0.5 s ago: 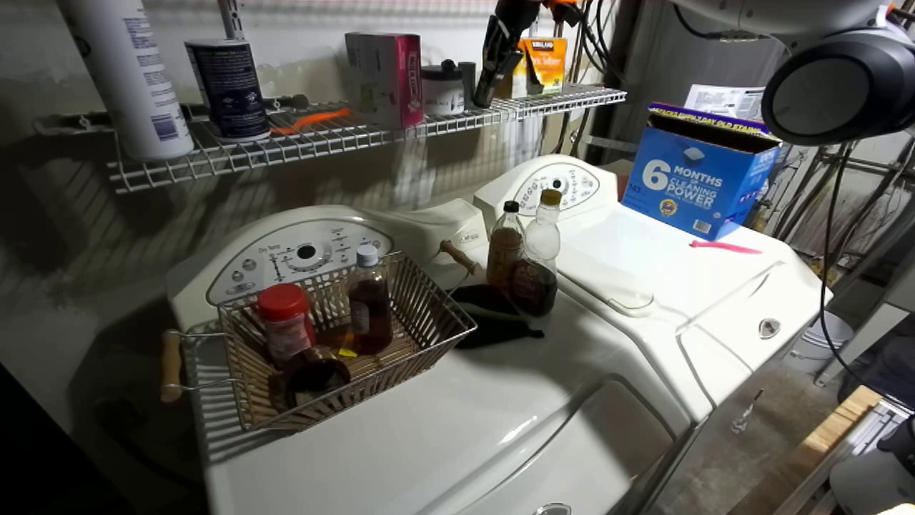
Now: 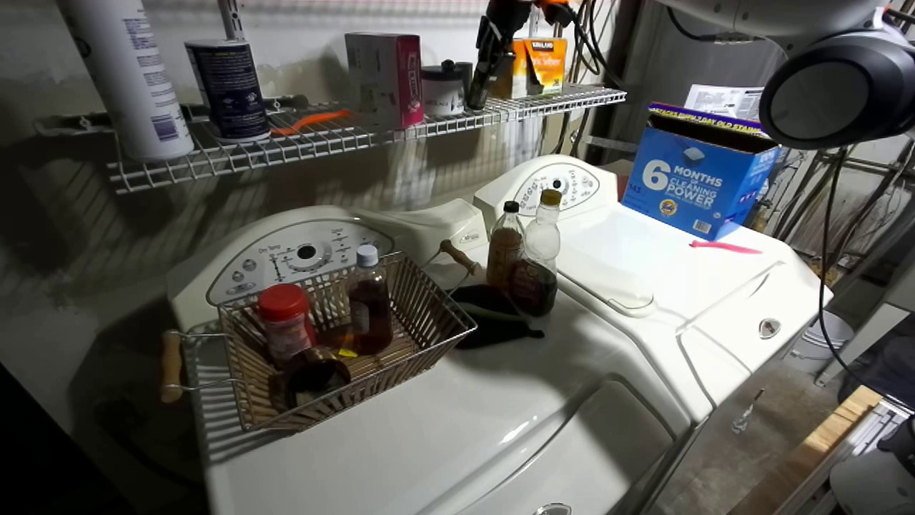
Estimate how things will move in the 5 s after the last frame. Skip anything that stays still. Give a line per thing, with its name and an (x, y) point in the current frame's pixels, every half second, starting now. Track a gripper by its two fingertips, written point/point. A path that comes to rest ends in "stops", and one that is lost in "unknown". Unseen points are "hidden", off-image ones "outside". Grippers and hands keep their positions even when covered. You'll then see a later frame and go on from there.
small dark cylindrical can: (479, 87) (479, 87) (479, 87) (483, 86) (506, 79) (519, 77) (515, 83) (510, 86) stops
gripper: (481, 73)/(487, 85) (481, 73)/(486, 85) (482, 72)/(486, 85) (484, 72)/(488, 84) (509, 60)/(516, 71) (520, 60)/(530, 71) (515, 73)/(527, 82) (509, 70)/(519, 81) (507, 72)/(518, 83) stops

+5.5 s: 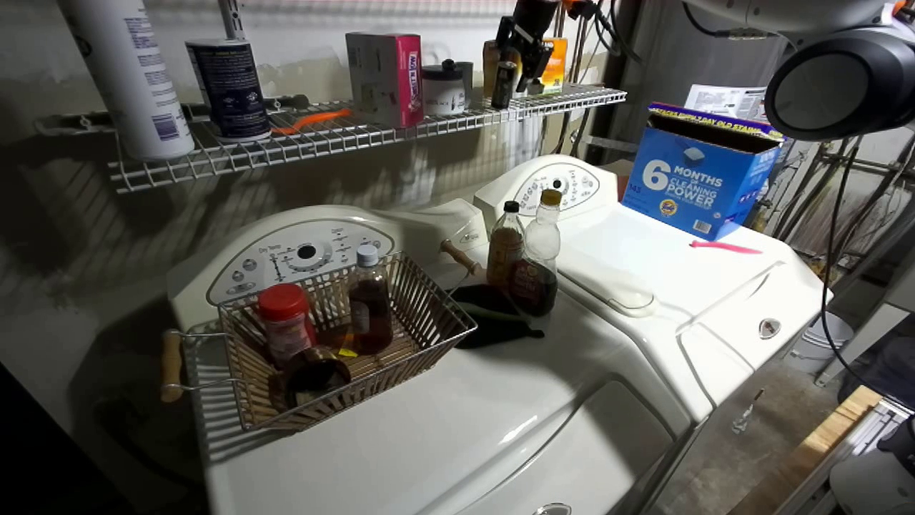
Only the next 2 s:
gripper: (503, 71)/(521, 89) (501, 66)/(522, 88) (496, 57)/(516, 82) (503, 47)/(524, 70) (552, 18)/(583, 29)

